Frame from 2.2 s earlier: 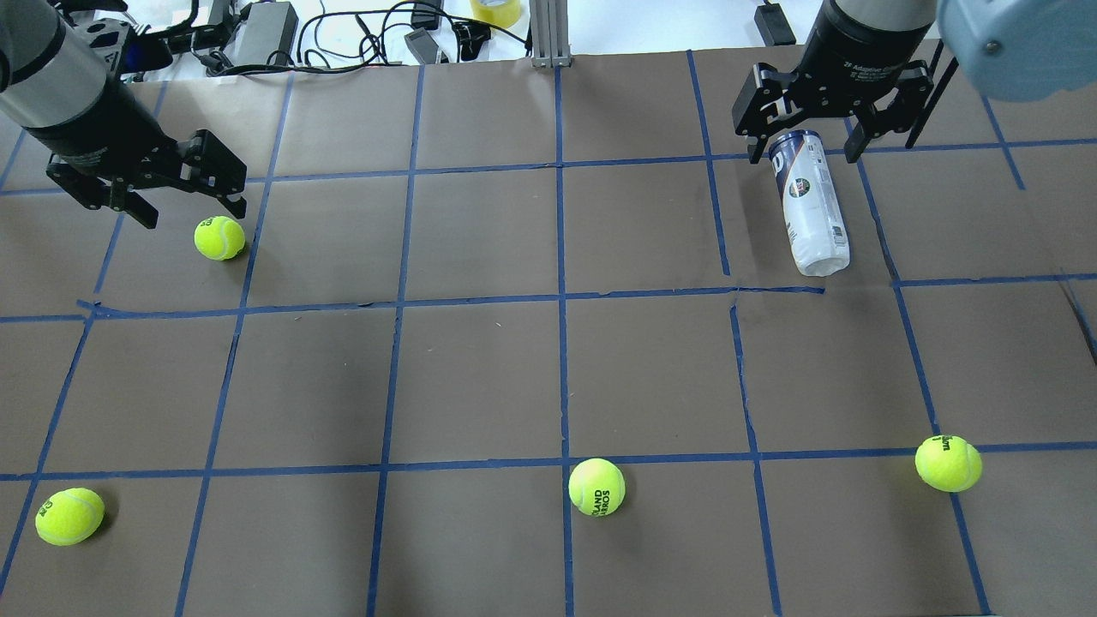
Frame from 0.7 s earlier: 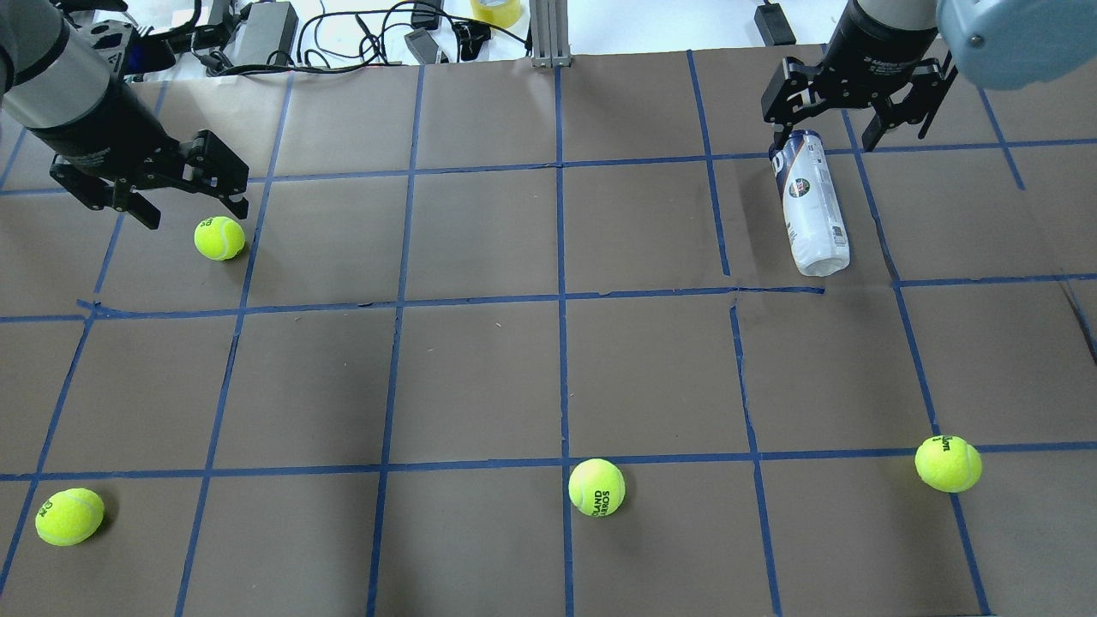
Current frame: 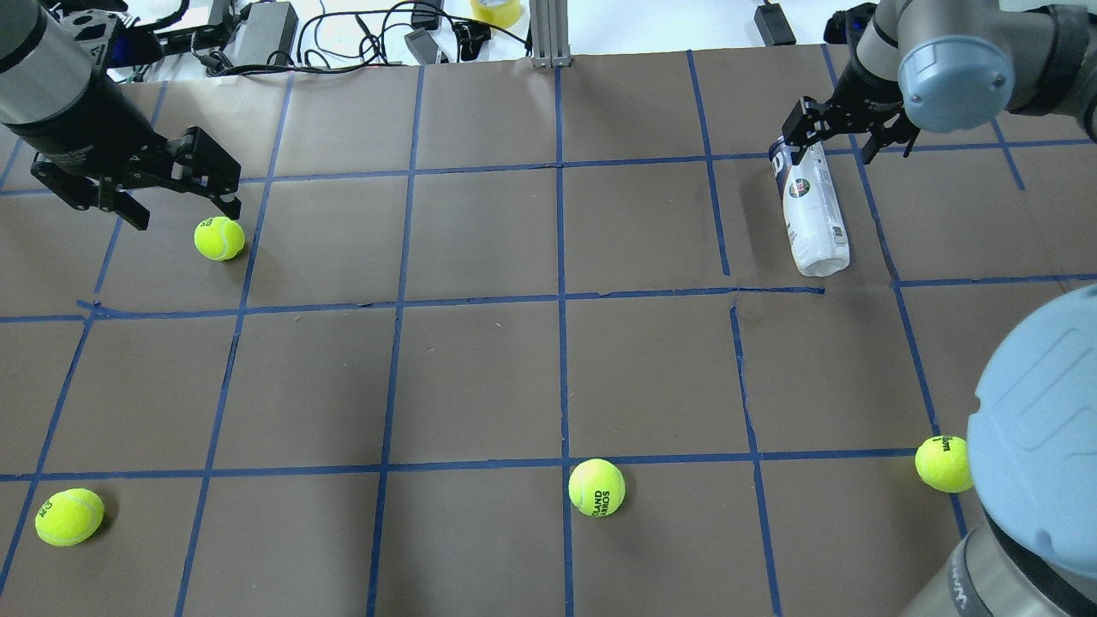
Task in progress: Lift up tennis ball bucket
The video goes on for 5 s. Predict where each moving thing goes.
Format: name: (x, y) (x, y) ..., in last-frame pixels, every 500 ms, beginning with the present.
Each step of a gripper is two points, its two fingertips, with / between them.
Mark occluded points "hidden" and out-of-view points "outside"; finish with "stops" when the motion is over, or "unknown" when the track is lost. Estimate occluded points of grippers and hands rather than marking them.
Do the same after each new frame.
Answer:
white and blue tennis ball can: (809, 202) (809, 202) (809, 202) (807, 202) (807, 202) (804, 200) (790, 191) (729, 184) (672, 190) (615, 207) (558, 224)
robot's left gripper: (150, 223)/(235, 213) (152, 232)/(238, 223) (154, 236)/(240, 227) (168, 237)/(253, 229) (227, 234)/(311, 234) (244, 237)/(327, 240) (237, 240)/(321, 243) (233, 241)/(317, 244) (190, 233)/(274, 230) (161, 234)/(247, 226) (135, 241)/(221, 231)
robot's right gripper: (797, 160)/(862, 160) (782, 185)/(841, 185) (774, 205)/(831, 205) (771, 217)/(828, 217) (770, 218)/(826, 217) (777, 214)/(821, 213) (771, 206)/(802, 203) (698, 205)/(727, 192) (651, 214)/(669, 188) (600, 223)/(608, 191) (560, 248)/(557, 216)

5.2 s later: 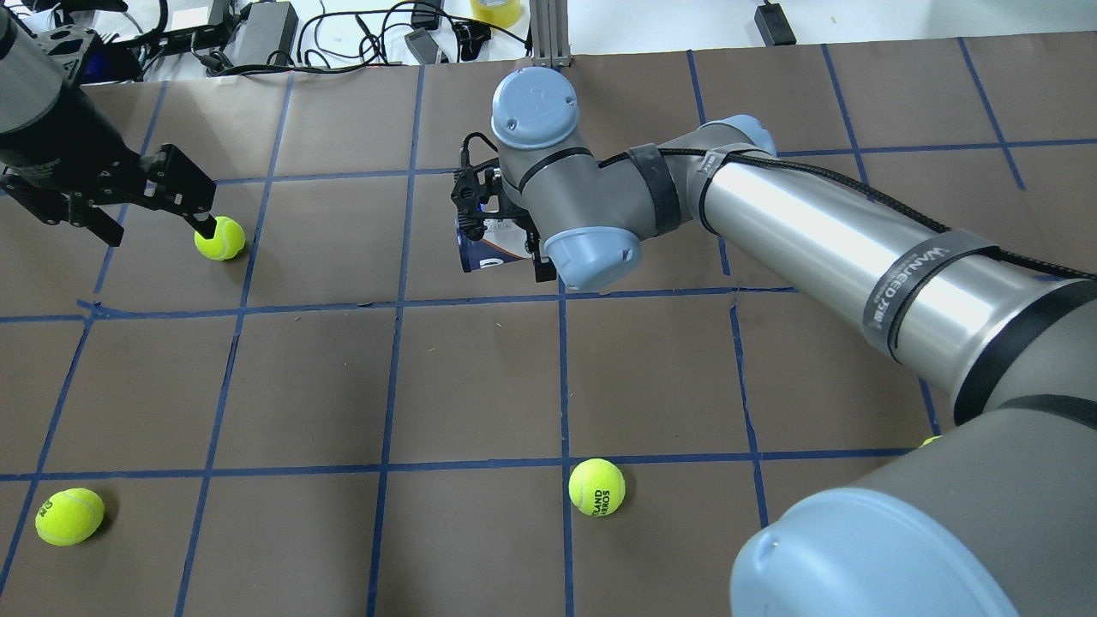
white and blue tennis ball can: (533, 231) (517, 252) (505, 264) stops
robot's left gripper: (124, 239)/(210, 232) (121, 243)/(208, 237) (125, 248)/(211, 242) (129, 251)/(215, 245) (132, 254)/(218, 249) (133, 255)/(218, 249) (133, 255)/(218, 249) (137, 255)/(221, 249) (159, 251)/(238, 248) (255, 239)/(315, 231) (329, 229)/(375, 212)
robot's right gripper: (542, 259)/(537, 227) (522, 280)/(518, 248) (510, 288)/(507, 258) (507, 292)/(503, 262) (507, 297)/(503, 265) (507, 302)/(502, 253) (502, 292)/(500, 242) (532, 261)/(541, 210) (630, 204)/(653, 152) (678, 177)/(718, 128) (729, 180)/(795, 134)

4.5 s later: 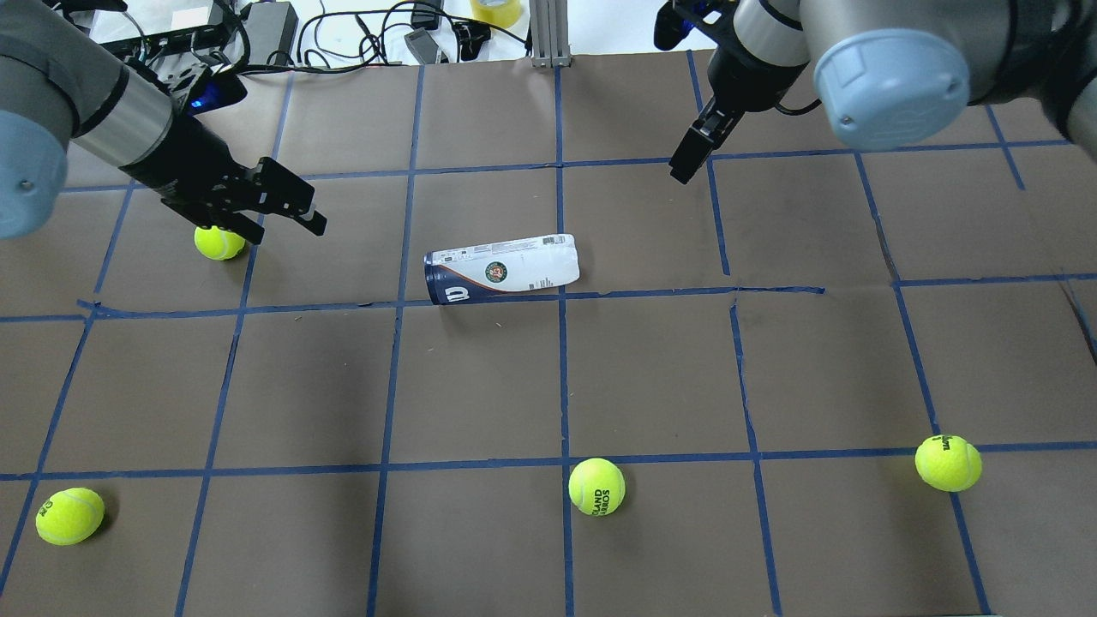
white and blue tennis ball can: (502, 269) (502, 269) (502, 269) (502, 269) (502, 269) (506, 268) (504, 261) (467, 229) (408, 203) (403, 186) (407, 189)
robot's left gripper: (261, 238)/(320, 230) (333, 229)/(378, 211) (384, 240)/(424, 211) (410, 264)/(450, 235) (428, 277)/(468, 249) (439, 278)/(469, 257) (447, 261)/(458, 253) (421, 212)/(430, 206) (398, 165)/(398, 165) (402, 147)/(402, 147) (428, 159)/(428, 159)
robot's right gripper: (680, 176)/(721, 128) (732, 180)/(801, 135) (760, 173)/(846, 142) (787, 166)/(881, 140) (794, 157)/(894, 142) (799, 141)/(905, 136) (799, 156)/(905, 151) stops

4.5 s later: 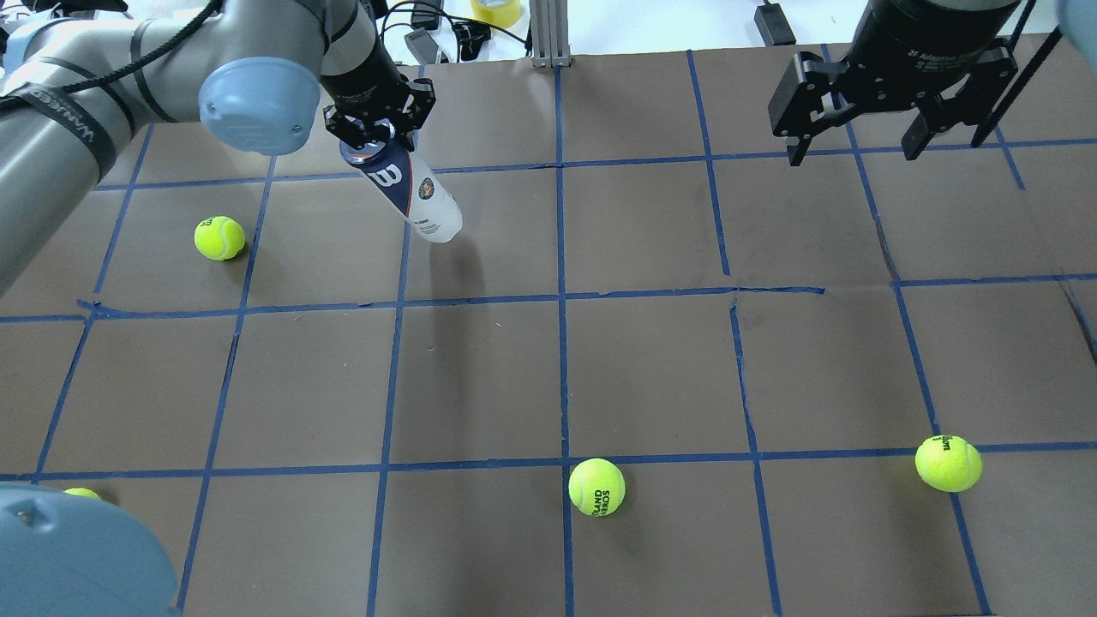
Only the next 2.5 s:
robot's left gripper: (404, 147)/(404, 147) (430, 160)/(430, 160) (429, 165)/(457, 161) (391, 141)/(462, 129) (266, 111)/(349, 102) (206, 148)/(291, 138)

